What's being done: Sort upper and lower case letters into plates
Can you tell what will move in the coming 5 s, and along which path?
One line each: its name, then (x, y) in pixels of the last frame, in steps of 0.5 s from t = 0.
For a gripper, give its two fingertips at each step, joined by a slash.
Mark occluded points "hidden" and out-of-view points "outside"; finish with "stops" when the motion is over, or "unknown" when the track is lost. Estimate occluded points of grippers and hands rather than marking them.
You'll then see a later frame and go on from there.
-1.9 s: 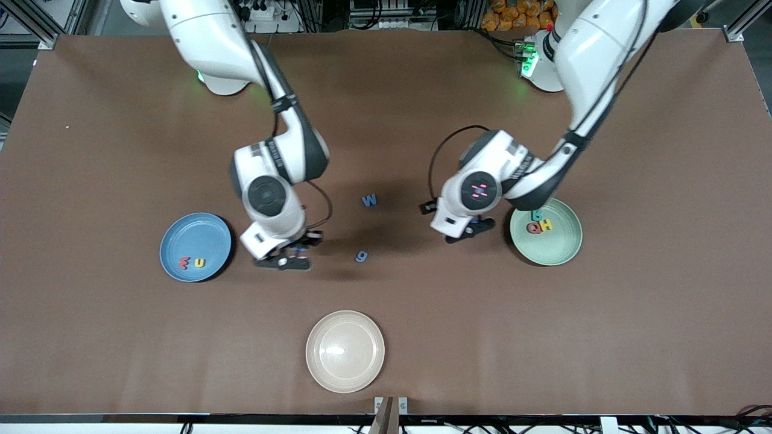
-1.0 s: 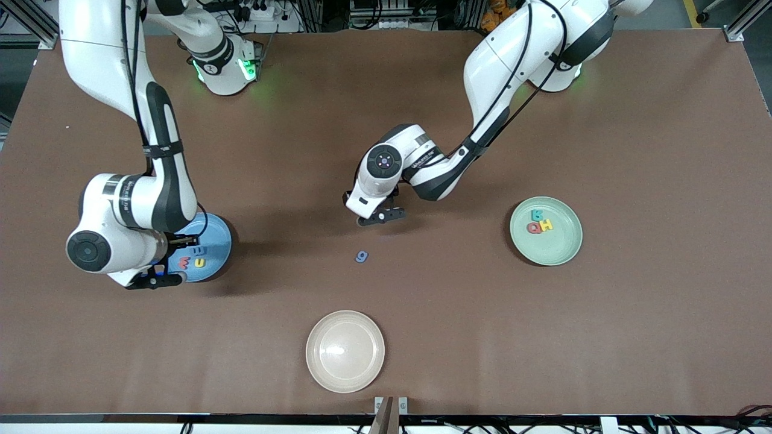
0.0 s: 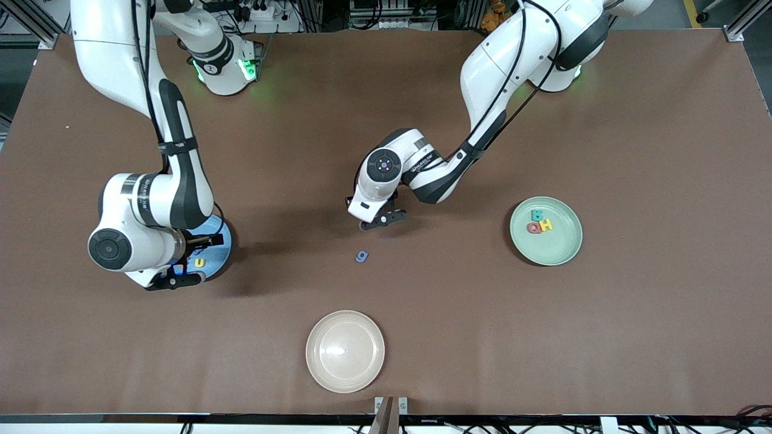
robot's left gripper: (357, 208)/(379, 202) (359, 209)/(375, 203) (359, 208)/(373, 203) (355, 201)/(368, 196) (355, 199)/(367, 195) (359, 197)/(371, 193) (407, 204)/(420, 202) (492, 209)/(506, 211) (543, 213)/(556, 216) (533, 209)/(561, 217) (534, 219)/(566, 226)
robot's right gripper: (184, 245)/(217, 240) (186, 245)/(220, 240) (212, 246)/(247, 243) (224, 250)/(259, 249) (215, 256)/(250, 256) (216, 257)/(251, 256) (239, 255)/(273, 258) (292, 250)/(321, 264) (334, 246)/(360, 263) (346, 246)/(371, 264) (350, 244)/(375, 261)

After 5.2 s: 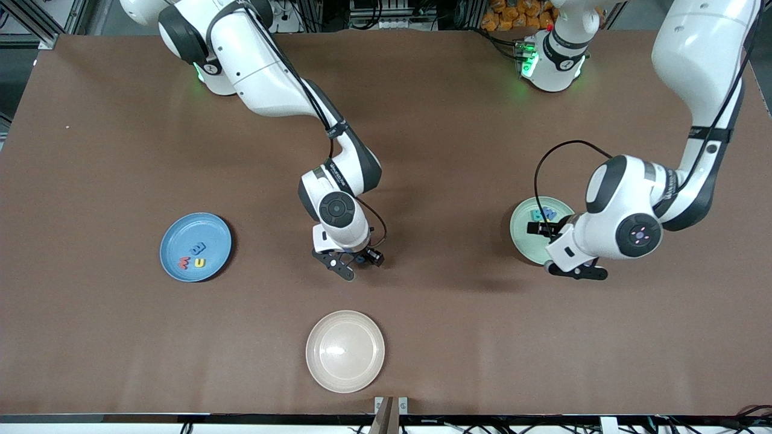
robot's left gripper: (535, 230)/(569, 233) (577, 232)/(622, 232) (620, 184)/(673, 180) (662, 184)/(711, 175) (671, 178)/(720, 173) (666, 175)/(714, 171) (662, 172)/(710, 168) stops
robot's right gripper: (351, 245)/(374, 260) (361, 253)/(368, 258) (337, 259)/(345, 264) (275, 261)/(284, 263) (183, 259)/(193, 259) (161, 257)/(189, 256) (127, 237)/(165, 232) (78, 199)/(126, 194) (57, 177)/(108, 173) (41, 168)/(93, 164) (43, 166)/(94, 162)

